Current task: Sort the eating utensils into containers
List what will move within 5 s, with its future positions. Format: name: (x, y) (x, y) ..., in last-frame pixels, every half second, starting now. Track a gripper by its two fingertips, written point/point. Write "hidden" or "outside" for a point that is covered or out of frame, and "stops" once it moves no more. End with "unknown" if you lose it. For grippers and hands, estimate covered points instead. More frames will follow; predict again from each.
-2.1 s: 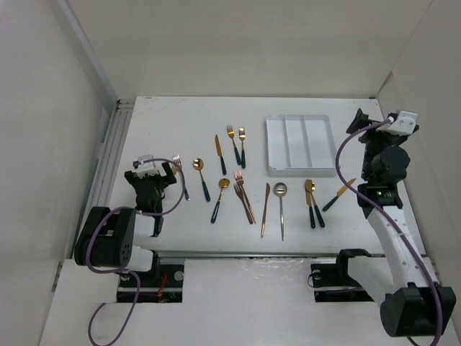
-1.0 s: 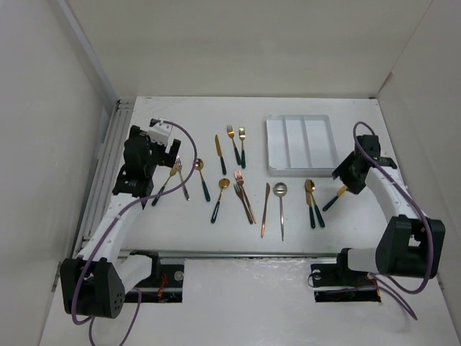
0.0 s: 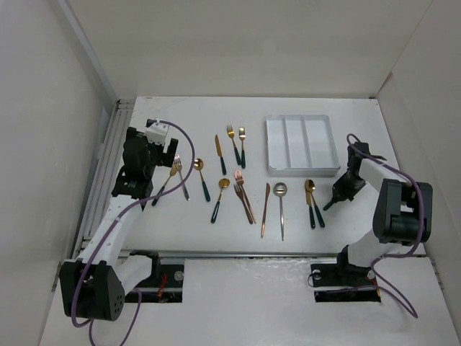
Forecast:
gold knife with dark green handle: (339, 195) (366, 156) (301, 131) (293, 142) (297, 149) (297, 149) (297, 149) (297, 149) hidden hidden hidden
gold fork with dark green handle: (165, 185) (165, 185) (165, 185) (165, 185) (165, 185) (165, 184) (162, 182) (168, 147) (192, 113) (196, 113) (214, 118)
robot's left gripper: (140, 139)/(168, 147) (151, 147)/(177, 155) (151, 153)/(177, 160) (151, 156)/(178, 162) (152, 170)/(173, 177) (156, 185)/(170, 192) (160, 187)/(162, 187) (165, 138)/(167, 138) (194, 124)/(195, 124) (197, 122)/(199, 123) (184, 122)/(206, 126)
robot's right gripper: (336, 200)/(336, 200) (367, 160)/(368, 161) (300, 136)/(301, 136) (295, 149)/(296, 149) (290, 150)/(306, 149) (284, 134)/(306, 131) (286, 132)/(308, 129) (251, 136)/(272, 131) (197, 135)/(208, 128) (192, 135)/(195, 133) (204, 135)/(205, 134)

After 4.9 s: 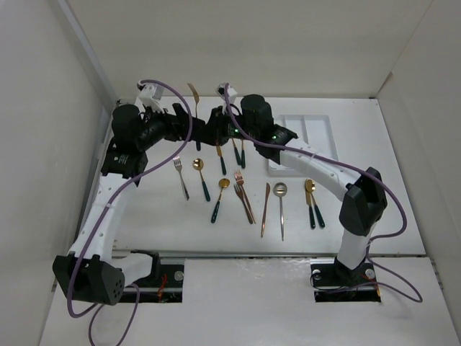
gold fork with dark green handle: (197, 117) (269, 124) (281, 138) (274, 145) (271, 146) (271, 146) (271, 146) (271, 146) (271, 146) hidden (271, 146)
silver fork: (181, 177) (181, 177) (181, 177) (181, 177) (181, 177) (181, 177) (182, 177) (181, 153) (184, 119) (201, 123) (224, 126)
robot's left gripper: (185, 119)/(205, 122) (164, 141)/(190, 141) (160, 164)/(185, 162) (166, 171)/(182, 169) (172, 179)/(188, 176) (179, 179)/(187, 178) (182, 176)/(184, 176) (180, 169)/(181, 169) (188, 117)/(189, 117) (194, 124)/(195, 124) (180, 128)/(204, 125)
robot's right gripper: (194, 136)/(195, 135) (271, 138)/(273, 139) (277, 155)/(279, 155) (275, 156)/(282, 157) (280, 138)/(292, 140) (284, 134)/(296, 137) (288, 132)/(302, 135) (260, 141)/(276, 139) (193, 145)/(207, 135) (188, 140)/(193, 138) (209, 138)/(209, 138)

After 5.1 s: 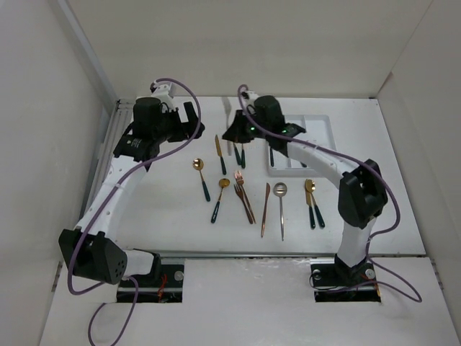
silver fork: (228, 126) (283, 133) (278, 148) stops
gold spoon with dark green handle: (202, 180) (202, 180) (202, 180) (202, 180) (202, 180) (203, 177) (203, 161) (200, 108) (209, 106) (209, 107) (216, 110)
robot's left gripper: (179, 128)/(203, 126) (167, 141)/(192, 138) (168, 147)/(193, 144) (181, 172)/(200, 173) (193, 182)/(210, 185) (202, 188)/(209, 190) (199, 181)/(202, 181) (199, 113)/(201, 113) (209, 119)/(211, 119) (210, 122)/(212, 122) (195, 122)/(217, 122)
robot's right gripper: (225, 135)/(225, 135) (280, 143)/(280, 143) (274, 153)/(281, 154) (272, 142)/(284, 143) (273, 133)/(286, 134) (280, 130)/(295, 131) (280, 134)/(296, 134) (220, 142)/(235, 135) (202, 133)/(212, 129) (203, 135)/(206, 134) (206, 136)/(208, 136)

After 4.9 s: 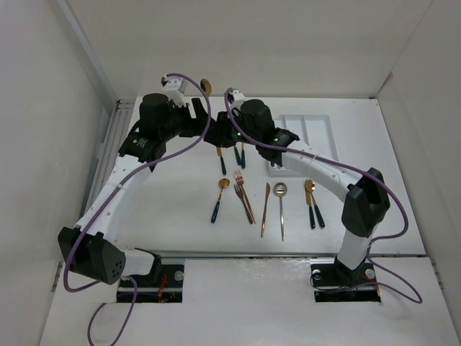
gold spoon with dark green handle: (208, 110) (289, 103) (325, 142) (327, 142) (324, 147) hidden (324, 147) (324, 147) (324, 147) hidden (324, 147)
gold spoon with dark green handle: (315, 203) (315, 203) (315, 203) (315, 203) (315, 203) (315, 203) (315, 203) (314, 204) (314, 202) (311, 188) (320, 126)
robot's left gripper: (198, 122)/(216, 122) (186, 134)/(211, 132) (182, 144)/(207, 142) (180, 145)/(206, 145) (176, 145)/(202, 144) (164, 153)/(191, 151) (162, 155)/(190, 154) (161, 155)/(189, 154) (161, 154)/(189, 154) stops
robot's right gripper: (205, 137)/(207, 136) (283, 128)/(285, 128) (322, 162)/(324, 163) (325, 162)/(328, 162) (322, 153)/(336, 153) (315, 191)/(320, 191) (313, 204)/(322, 205) (314, 205)/(318, 205) (314, 206)/(314, 206) (312, 190)/(312, 190) (322, 125)/(322, 125)

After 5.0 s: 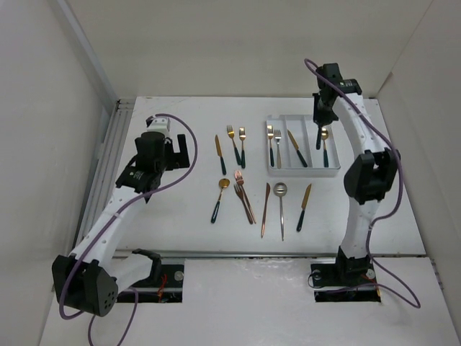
gold spoon with dark green handle: (320, 124) (322, 144) (318, 147) stops
gold knife with dark green handle: (304, 208) (304, 208) (304, 208) (304, 208) (302, 206) (283, 188) (291, 134) (295, 141) (290, 144) stops
robot's left gripper: (158, 156)/(185, 154) (156, 153)/(183, 151) (155, 150)/(183, 149) (157, 155)/(184, 153) (158, 155)/(185, 153) (164, 157)/(190, 157) (175, 149)/(200, 153) (184, 147)/(206, 151) (199, 147)/(219, 152) (212, 153)/(231, 158) (212, 159)/(228, 164)
robot's right gripper: (322, 125)/(322, 125) (325, 146)/(325, 146) (320, 143)/(331, 144) (299, 204)/(313, 209) (298, 213)/(300, 214) (284, 195)/(284, 195) (294, 137)/(294, 137) (299, 144)/(299, 144) (292, 144)/(304, 143) (302, 126)/(315, 126) (304, 133)/(317, 134)

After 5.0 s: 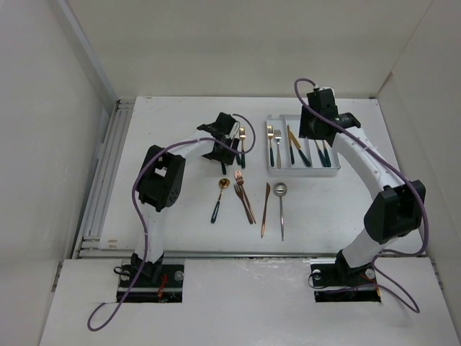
gold knife with dark green handle: (220, 154) (220, 154) (200, 144) (214, 106) (215, 107) (215, 110) (221, 112) (269, 112) (299, 143) (297, 145) (295, 146)
robot's left gripper: (213, 159)/(227, 164) (218, 162)/(220, 163) (200, 152)/(202, 152) (212, 119)/(214, 119) (214, 122)/(216, 123) (215, 123)/(217, 123) (217, 125)/(218, 125) (202, 130)/(225, 130) (190, 137)/(213, 135) (181, 140)/(204, 137) (164, 135)/(190, 131)
robot's right gripper: (304, 133)/(318, 133) (310, 130)/(323, 131) (254, 144)/(273, 139) (208, 131)/(219, 128) (207, 131)/(214, 131) (211, 130)/(219, 131) (212, 133)/(213, 133) (276, 131)/(278, 132) (301, 160)/(303, 160) (300, 155)/(311, 154) (282, 174)/(303, 174)

